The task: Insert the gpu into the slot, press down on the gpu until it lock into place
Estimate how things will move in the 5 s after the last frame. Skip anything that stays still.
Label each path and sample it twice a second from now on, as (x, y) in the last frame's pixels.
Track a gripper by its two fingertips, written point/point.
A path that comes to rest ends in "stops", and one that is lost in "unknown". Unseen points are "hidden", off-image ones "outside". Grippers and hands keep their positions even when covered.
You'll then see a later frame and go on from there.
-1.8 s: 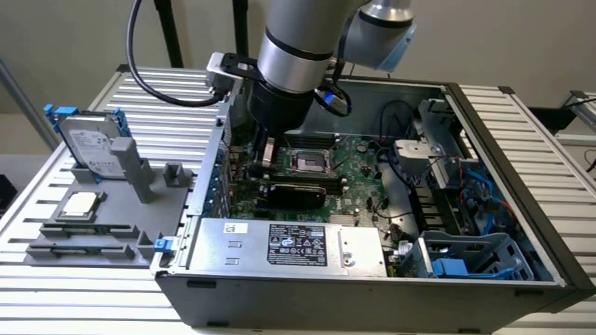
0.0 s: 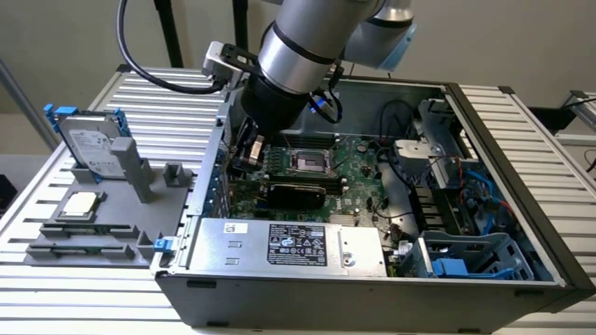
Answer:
gripper: (234, 173)/(234, 173) (234, 172)/(234, 173) (233, 172)/(233, 172) (233, 171)/(232, 171) (232, 170)/(232, 170) (231, 169)/(231, 169) (231, 169)/(230, 170) (230, 170)/(230, 170) (234, 168)/(234, 169) (245, 171)/(245, 171) (258, 173)/(257, 173)

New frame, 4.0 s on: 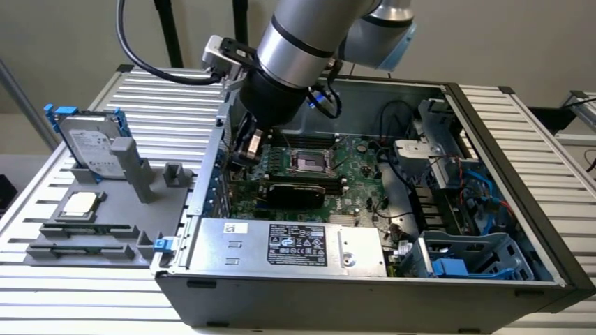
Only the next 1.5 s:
gripper: (234, 168)/(234, 169) (245, 171)/(245, 171) (258, 173)/(257, 173) (270, 175)/(270, 175)

